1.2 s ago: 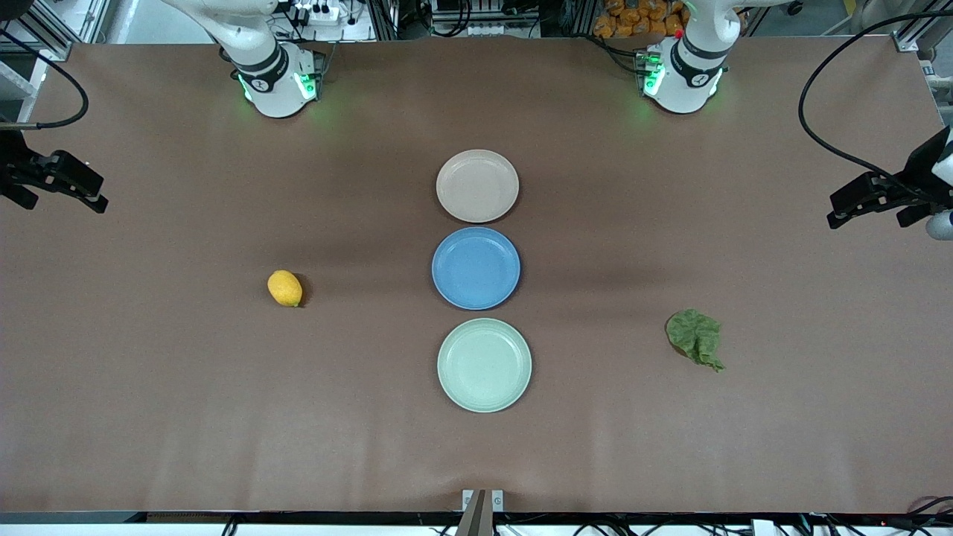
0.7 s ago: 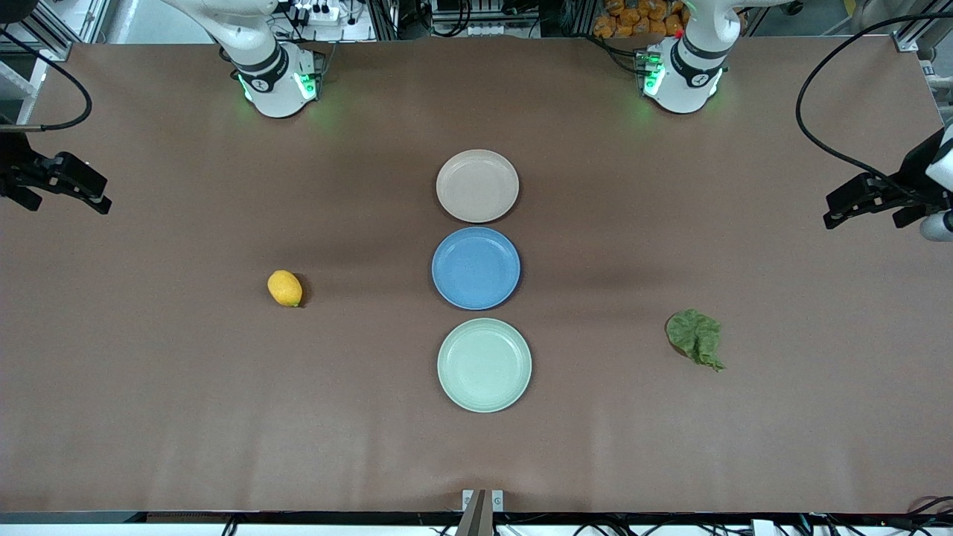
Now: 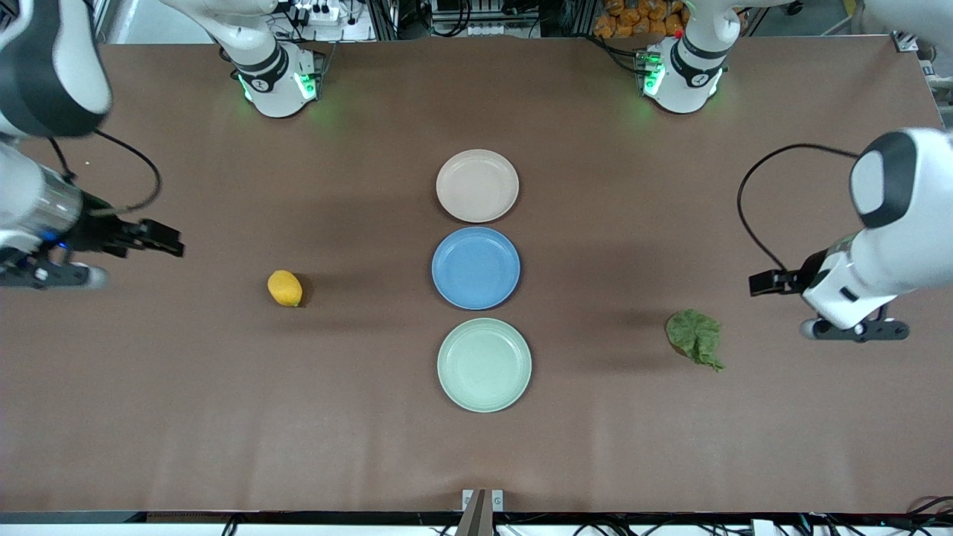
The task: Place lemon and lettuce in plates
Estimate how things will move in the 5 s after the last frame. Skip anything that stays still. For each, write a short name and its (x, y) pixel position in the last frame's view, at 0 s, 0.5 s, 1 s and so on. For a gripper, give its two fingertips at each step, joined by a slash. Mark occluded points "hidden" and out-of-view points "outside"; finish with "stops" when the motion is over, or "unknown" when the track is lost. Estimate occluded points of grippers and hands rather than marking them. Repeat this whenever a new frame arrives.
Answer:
yellow lemon: (284, 289) (284, 289) (284, 289) (286, 291) (286, 292) (282, 294) (321, 276) (370, 252) (408, 232) (431, 215) (454, 199)
green lettuce leaf: (695, 337) (695, 337) (695, 337) (695, 337) (695, 337) (694, 335) (679, 338) (661, 342) (628, 345) (573, 346) (517, 348)
robot's left gripper: (756, 290)/(807, 290) (714, 320)/(758, 321) (688, 334)/(729, 336) (678, 338)/(718, 340) (681, 341)/(719, 343) (687, 344)/(701, 345) (695, 355)/(697, 355) (682, 360)/(684, 361) (618, 356)/(620, 357) (531, 357)/(533, 358) (492, 355)/(494, 355)
robot's right gripper: (124, 250)/(176, 249) (211, 277)/(256, 273) (248, 297)/(290, 287) (255, 291)/(293, 279) (260, 289)/(297, 277) (263, 289)/(289, 280) (281, 281)/(306, 273) (341, 250)/(367, 243) (415, 203)/(442, 204) (455, 171)/(481, 176) (455, 173)/(481, 178)

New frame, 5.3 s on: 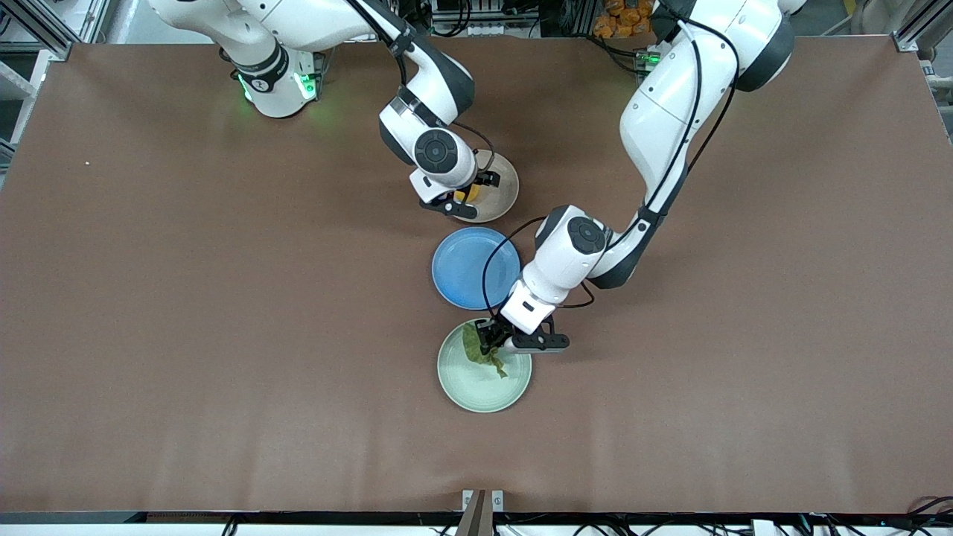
robot's left gripper: (481, 352)/(486, 352) (471, 360)/(502, 359) (510, 372)/(551, 369) (623, 351)/(672, 348) (721, 278)/(776, 274) (795, 226)/(857, 216) (814, 198)/(877, 186) (816, 194)/(881, 186) (813, 191)/(881, 192) stops
robot's right gripper: (451, 173)/(486, 181) (444, 178)/(481, 186) (401, 208)/(443, 211) (272, 251)/(319, 250) (171, 248)/(229, 246) (115, 232)/(178, 228) (114, 229)/(177, 224) (91, 221)/(156, 220) (87, 212)/(152, 210) (72, 210)/(139, 208) (74, 210)/(140, 208)

